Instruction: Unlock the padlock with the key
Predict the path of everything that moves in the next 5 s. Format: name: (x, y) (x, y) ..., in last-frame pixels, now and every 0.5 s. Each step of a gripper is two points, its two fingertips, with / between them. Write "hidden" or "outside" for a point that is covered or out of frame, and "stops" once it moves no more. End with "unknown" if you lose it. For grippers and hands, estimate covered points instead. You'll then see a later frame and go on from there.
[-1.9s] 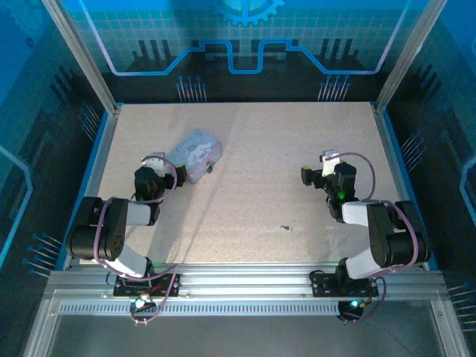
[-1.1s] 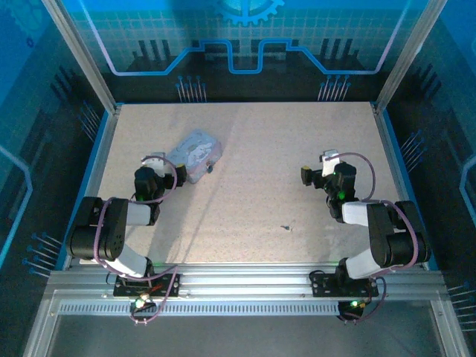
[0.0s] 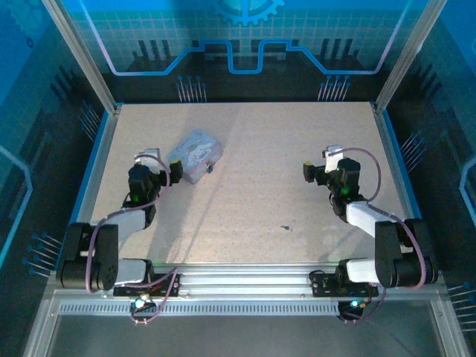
small key: (286, 228) (286, 228) (286, 228) (286, 228) (286, 228) (286, 228) (285, 229) (283, 224) (272, 203) (263, 187) (248, 185)
robot's left gripper: (150, 161)/(175, 160) (151, 156)/(175, 150) (187, 178)/(207, 172) (205, 190)/(223, 183) (212, 193)/(230, 186) (212, 194)/(231, 187) (213, 193)/(231, 186) (218, 192)/(234, 181) (238, 191)/(246, 172) (251, 194)/(253, 171) (253, 193)/(251, 173)
robot's right gripper: (309, 163)/(334, 159) (303, 159)/(328, 157) (285, 191)/(306, 188) (282, 213)/(298, 212) (284, 224)/(295, 224) (288, 227)/(293, 227) (288, 228)/(288, 228) (280, 222)/(281, 222) (272, 199)/(272, 200) (263, 183)/(263, 183) (248, 181)/(248, 181)

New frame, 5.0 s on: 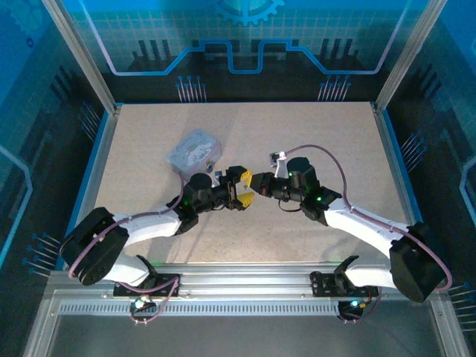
small key: (248, 185) (247, 187) (247, 187) (247, 186) (246, 183) (250, 173) (253, 169) (253, 168) (252, 168) (253, 171) (259, 183)
robot's left gripper: (253, 193)/(251, 173) (251, 188)/(249, 176) (250, 186)/(249, 180) (249, 183)/(249, 182) (247, 180)/(247, 180) (251, 161)/(252, 161) (255, 161)/(255, 161) (256, 161)/(256, 161) (254, 159)/(254, 159) (252, 161)/(255, 159) (227, 161)/(236, 157)
robot's right gripper: (248, 181)/(248, 181) (248, 183)/(249, 183) (249, 182)/(249, 182) (249, 183)/(250, 183) (256, 184)/(259, 185) (259, 178)/(263, 178) (256, 174)/(259, 174) (253, 171)/(255, 171) (251, 169)/(252, 169) (252, 171)/(252, 171) (261, 185)/(261, 185)

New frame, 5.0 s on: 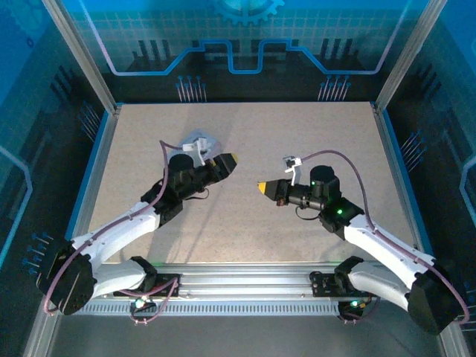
small key: (259, 183) (266, 191) (271, 194) (277, 196) (281, 197) (286, 196) (287, 198) (289, 199) (290, 200) (290, 202) (279, 197)
blue and pink tin box: (195, 156) (195, 156) (195, 156) (195, 156) (195, 156) (194, 160) (207, 163) (219, 167) (234, 177) (243, 186) (244, 184)
small blue padlock: hidden (210, 168) (210, 168) (210, 168) (210, 168) (208, 172) (213, 179) (217, 185) hidden (233, 205) (233, 202)
robot's left gripper: (227, 161)/(236, 157) (206, 152)/(229, 148) (209, 149)/(233, 148) (213, 143)/(236, 142) (212, 147)/(234, 147) (212, 152)/(234, 152) (219, 160)/(241, 162) (229, 171)/(252, 174) (243, 189)/(266, 194) (250, 196)/(272, 203) (233, 193)/(256, 198)
robot's right gripper: (261, 185)/(261, 185) (268, 194)/(269, 194) (275, 198)/(275, 198) (279, 200)/(280, 200) (283, 200)/(284, 200) (288, 200)/(288, 200) (288, 202)/(288, 201) (291, 202)/(291, 202) (292, 203)/(293, 203) (292, 206)/(293, 206) (282, 207)/(282, 207)

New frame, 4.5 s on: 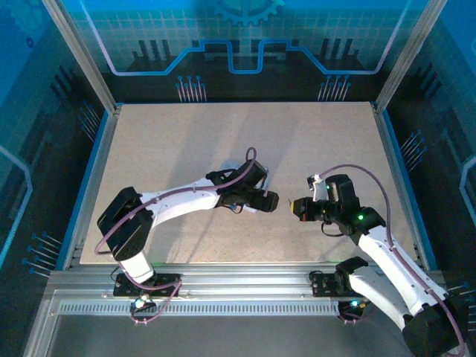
small key: (290, 202) (279, 197) (267, 191) (256, 185) (251, 181) stops
robot's left gripper: (250, 196)/(272, 203) (232, 193)/(256, 198) (213, 197)/(233, 192) (219, 185)/(238, 181) (218, 197)/(236, 194) (223, 196)/(240, 195) (230, 195)/(245, 196) (234, 203)/(250, 204) (231, 201)/(247, 201) (231, 197)/(247, 198) (231, 197)/(248, 198)
robot's right gripper: (292, 206)/(293, 206) (282, 207)/(282, 207) (263, 197)/(263, 197) (257, 190)/(258, 190) (251, 185)/(252, 185) stops

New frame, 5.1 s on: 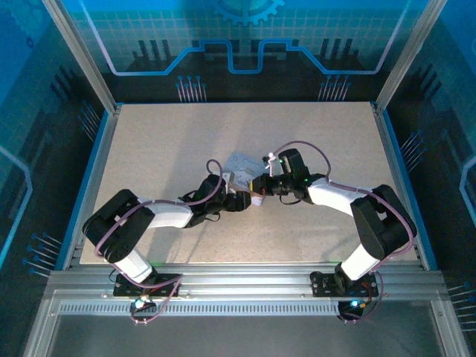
small key: (250, 184) (253, 181) (256, 178) (260, 173) (260, 169) (259, 170) (259, 170) (259, 170) (258, 168) (254, 160) (247, 163)
blue and pink tin box: (248, 178) (251, 175) (254, 172) (256, 170) stops
robot's left gripper: (231, 196)/(248, 197) (226, 186)/(243, 185) (223, 173)/(240, 171) (228, 165)/(245, 162) (229, 165)/(245, 163) (229, 177)/(245, 176) (236, 181)/(250, 180) (240, 180)/(254, 179) (239, 173)/(253, 173) (233, 170)/(248, 170) (228, 170)/(244, 170)
robot's right gripper: (251, 187)/(251, 187) (251, 188)/(252, 188) (253, 187)/(253, 187) (262, 177)/(262, 177) (262, 172)/(262, 172) (260, 174)/(260, 174) (260, 174)/(260, 174) (260, 174)/(260, 175) (260, 174)/(260, 174) (256, 161)/(256, 161) (249, 162)/(250, 162)

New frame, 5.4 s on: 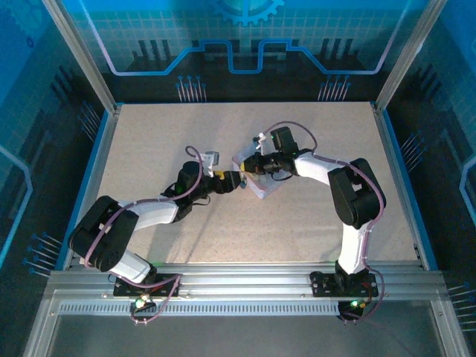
small key: (241, 164) (239, 167) (244, 166) (253, 175) stops
robot's left gripper: (224, 173)/(240, 174) (224, 176)/(239, 177) (226, 179)/(240, 182) (230, 183)/(242, 186) (235, 186)/(248, 189) (239, 188)/(252, 190) (242, 189)/(254, 191) (242, 191)/(254, 191) (242, 193)/(251, 191) stops
robot's right gripper: (242, 169)/(242, 169) (239, 171)/(240, 171) (245, 169)/(245, 169) (258, 181)/(258, 182) stops

